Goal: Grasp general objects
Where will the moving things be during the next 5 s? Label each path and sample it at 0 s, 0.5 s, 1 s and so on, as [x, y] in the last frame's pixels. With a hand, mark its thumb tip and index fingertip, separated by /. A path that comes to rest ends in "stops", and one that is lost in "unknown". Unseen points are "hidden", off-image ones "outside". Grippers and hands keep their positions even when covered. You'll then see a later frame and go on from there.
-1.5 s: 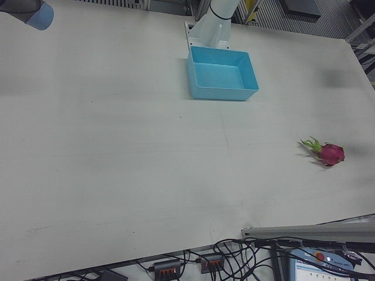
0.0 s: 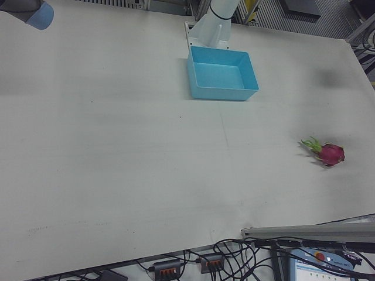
pink dragon fruit: [327, 153] [327, 153] [327, 153] [327, 153] [327, 153] [327, 153] [327, 154] [327, 153] [328, 150] [325, 142] [323, 134]
white five-fingered robot hand: outside [350, 136]/[356, 170] [344, 136]/[349, 169] [338, 136]/[342, 168] [335, 136]/[336, 169] [332, 137]/[331, 170] [328, 138]/[327, 171] [328, 138]/[326, 167] [330, 137]/[324, 161] [330, 132]/[320, 154] [331, 127]/[316, 147]

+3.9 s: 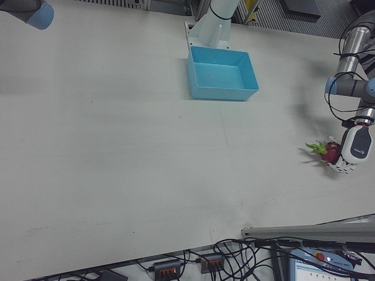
pink dragon fruit: [328, 152] [326, 144] [323, 136] [313, 124] [270, 91] [246, 58] [235, 39] [232, 36] [233, 41] [216, 57] [208, 66]
white five-fingered robot hand: [330, 138]/[325, 162] [330, 133]/[321, 156] [331, 128]/[317, 149] [322, 120]/[305, 138] [279, 91]/[259, 104] [253, 60]/[231, 69] [241, 42]/[218, 49] [236, 38]/[216, 43] [234, 40]/[219, 42] [226, 42]/[213, 47] outside

